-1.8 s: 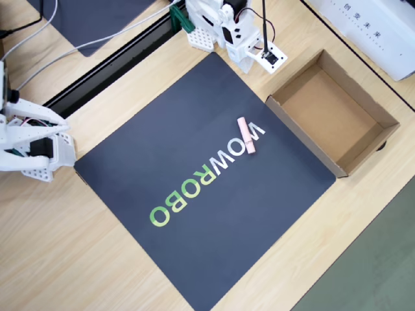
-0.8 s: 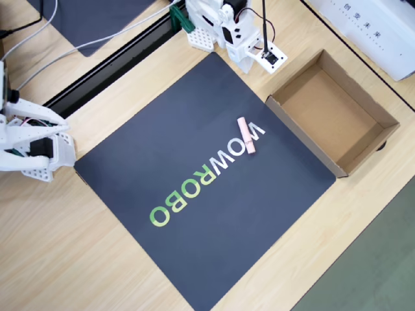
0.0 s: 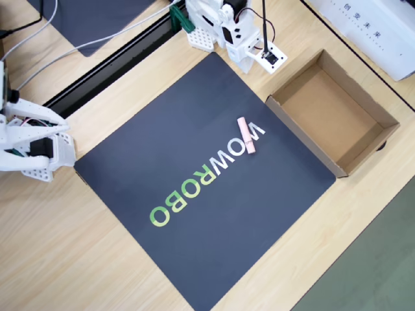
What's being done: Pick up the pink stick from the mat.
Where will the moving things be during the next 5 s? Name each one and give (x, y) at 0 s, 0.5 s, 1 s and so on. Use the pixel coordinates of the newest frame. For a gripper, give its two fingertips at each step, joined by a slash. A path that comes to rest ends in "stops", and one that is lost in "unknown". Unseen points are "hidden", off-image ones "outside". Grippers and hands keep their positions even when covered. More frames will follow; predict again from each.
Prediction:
gripper: (246, 72)/(246, 72) (246, 72)/(246, 72) (246, 72)/(246, 72) (256, 72)/(256, 72) (261, 74)/(261, 74) (261, 92)/(261, 92) (251, 111)/(251, 111) (242, 120)/(255, 118) (238, 135)/(251, 133) (238, 140)/(244, 140) (240, 142)/(245, 141)

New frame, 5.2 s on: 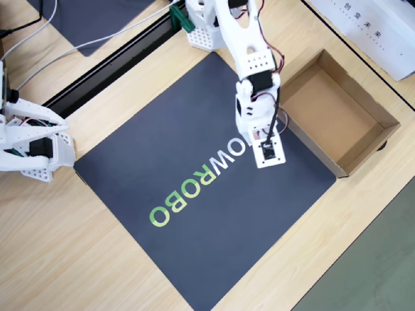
pink stick: (255, 135) (294, 119) (320, 98) (331, 100) (325, 104) (321, 107) (313, 111) (301, 117) (295, 121) stops
gripper: (250, 143)/(256, 142) (288, 126)/(294, 124) (316, 102)/(321, 98) (328, 105)/(333, 102) (326, 105)/(352, 89) (325, 105)/(336, 98) (321, 89)/(321, 89) (298, 68)/(298, 68) (270, 66)/(270, 66) (255, 72)/(256, 72) (250, 70)/(250, 70)

